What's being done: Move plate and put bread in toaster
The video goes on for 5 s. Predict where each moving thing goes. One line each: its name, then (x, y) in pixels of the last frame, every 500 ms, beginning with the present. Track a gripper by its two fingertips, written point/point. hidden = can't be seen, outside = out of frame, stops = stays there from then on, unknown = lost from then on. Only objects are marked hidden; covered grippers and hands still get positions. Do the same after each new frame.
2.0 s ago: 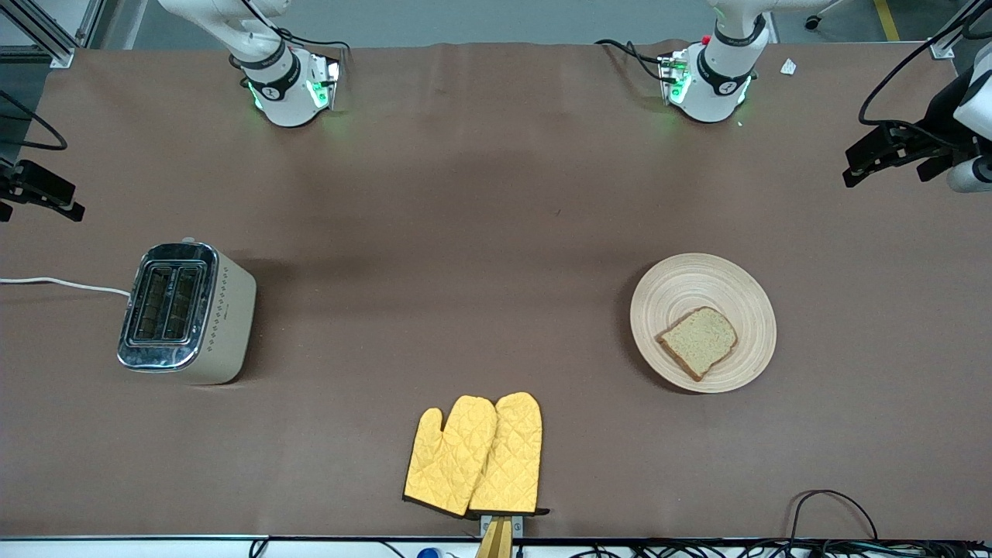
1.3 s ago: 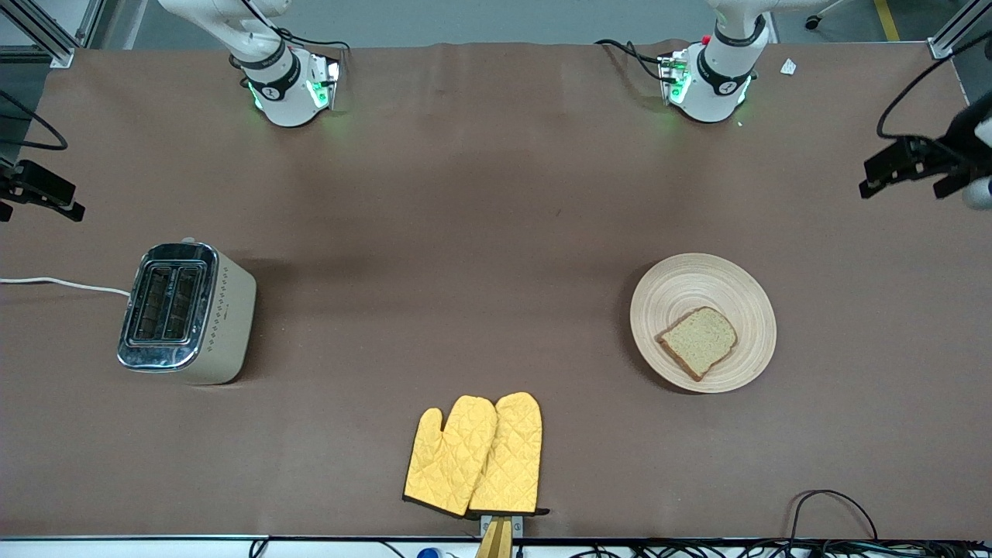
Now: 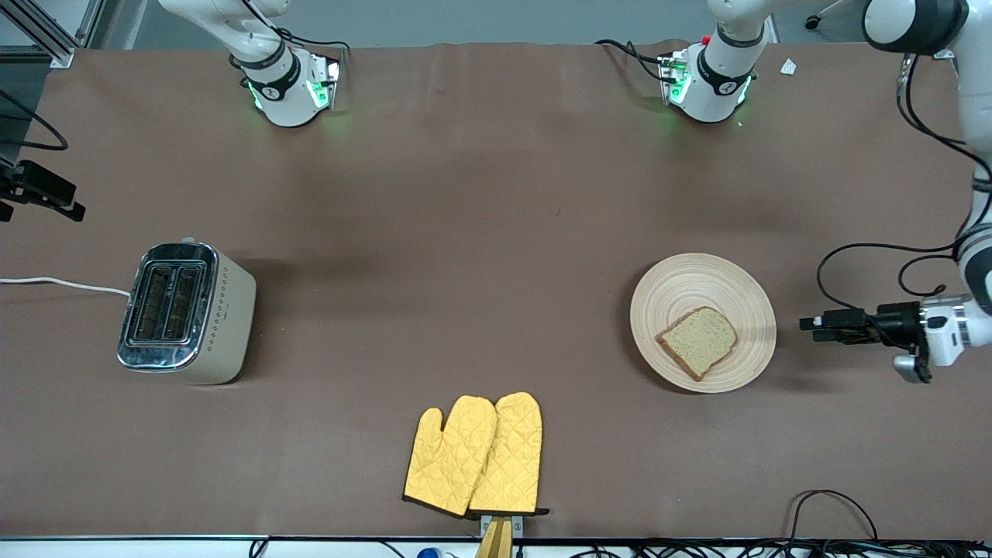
round wooden plate: (702, 322) (702, 322) (700, 321) (657, 314) (591, 299) (521, 284) (479, 290) (459, 295) stops
slice of bread: (697, 341) (697, 341) (694, 339) (649, 331) (581, 316) (509, 301) (469, 306) (449, 308) stops
robot's left gripper: (802, 326)/(815, 337) (772, 328)/(778, 338) (762, 332)/(763, 334) (730, 337)/(731, 339) (649, 326)/(650, 328) (564, 316)/(566, 318) (512, 318)/(514, 319) (509, 320)/(516, 324) (547, 355)/(572, 359) (626, 382)/(656, 380) (674, 357)/(718, 354)
robot's right gripper: (13, 216)/(81, 216) (13, 216)/(81, 216) (13, 216)/(81, 216) (13, 216)/(81, 216) (13, 216)/(81, 216) (9, 217)/(77, 217) (49, 247)/(114, 245) (151, 285)/(209, 278) (256, 297)/(307, 292) (381, 309)/(427, 308) (398, 322)/(438, 322)

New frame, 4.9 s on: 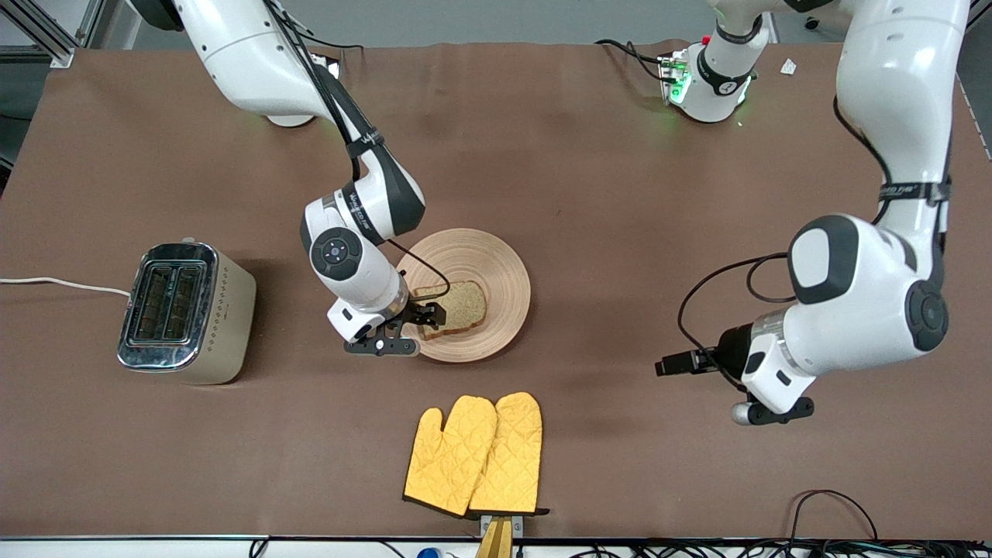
slice of bread: (449, 308) (449, 308) (449, 308) (445, 306) (421, 299) (301, 291) (173, 293) (171, 296) (169, 299) (170, 302) (176, 305)
robot's left gripper: (660, 369)/(700, 365) (750, 313)/(808, 308) (851, 267)/(915, 259) (862, 208)/(932, 199) (858, 186)/(927, 175) (861, 186)/(930, 176) (857, 189)/(926, 179) (855, 193)/(924, 183) (855, 195)/(923, 186) (854, 199)/(922, 190) (860, 199)/(929, 192)
robot's right gripper: (394, 324)/(435, 324) (415, 315)/(449, 315) (420, 319)/(440, 319) (427, 317)/(434, 317) (393, 303)/(400, 304) (267, 292)/(276, 293) (154, 298)/(164, 299) (97, 306)/(108, 307) (128, 309)/(137, 311) (164, 306)/(169, 307) (166, 298)/(205, 310)

